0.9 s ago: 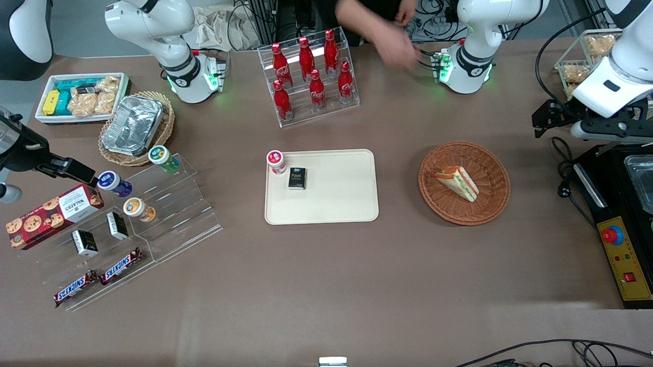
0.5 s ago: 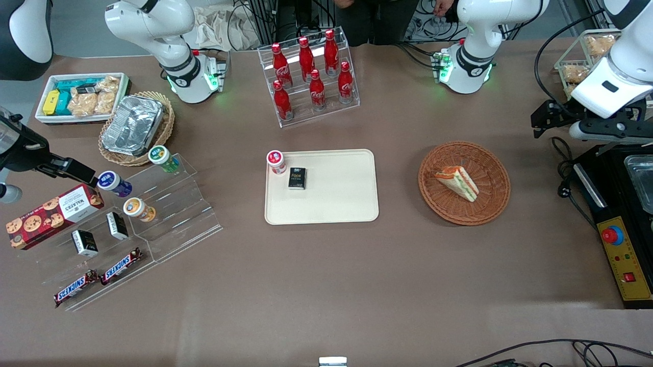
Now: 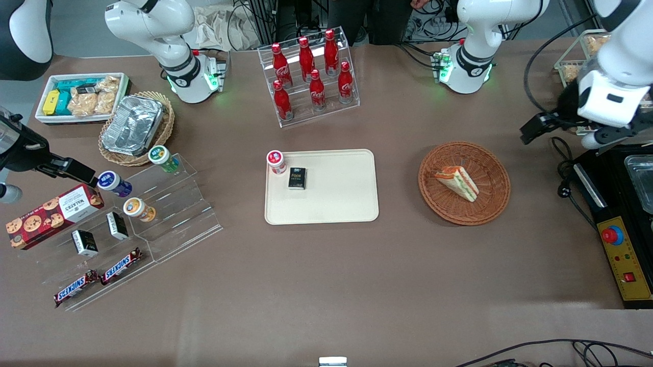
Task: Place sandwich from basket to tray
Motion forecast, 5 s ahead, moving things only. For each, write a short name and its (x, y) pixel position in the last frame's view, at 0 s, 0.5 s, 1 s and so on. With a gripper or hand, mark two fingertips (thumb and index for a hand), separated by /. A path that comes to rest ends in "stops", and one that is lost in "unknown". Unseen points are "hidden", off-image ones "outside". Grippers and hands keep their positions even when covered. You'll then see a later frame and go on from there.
human hand on the left: outside (341, 2)/(335, 5) (289, 2)/(284, 6) (280, 6)/(275, 10) (278, 9)/(273, 14) stops
gripper: (525, 141)/(559, 129) (491, 142)/(519, 122) (473, 162)/(494, 140) (458, 172)/(475, 152) (453, 181)/(469, 162) (455, 176)/(472, 155) (463, 175)/(482, 152) (459, 185)/(478, 163) (450, 189)/(467, 169) (448, 185)/(464, 165) (454, 183)/(462, 173)

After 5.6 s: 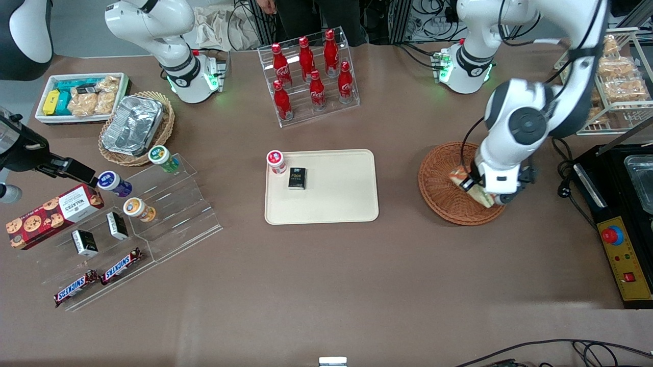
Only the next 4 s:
wrapped triangular sandwich: (473, 186) (485, 172) (451, 164) (397, 158) (378, 170) (367, 179) stops
gripper: (468, 185)/(474, 178) (480, 166)/(487, 162) (447, 152)/(454, 150) (386, 141)/(394, 141) (370, 156)/(377, 156) (362, 169)/(368, 169) (357, 174)/(365, 174) (351, 180)/(377, 181) (409, 161)/(444, 159)

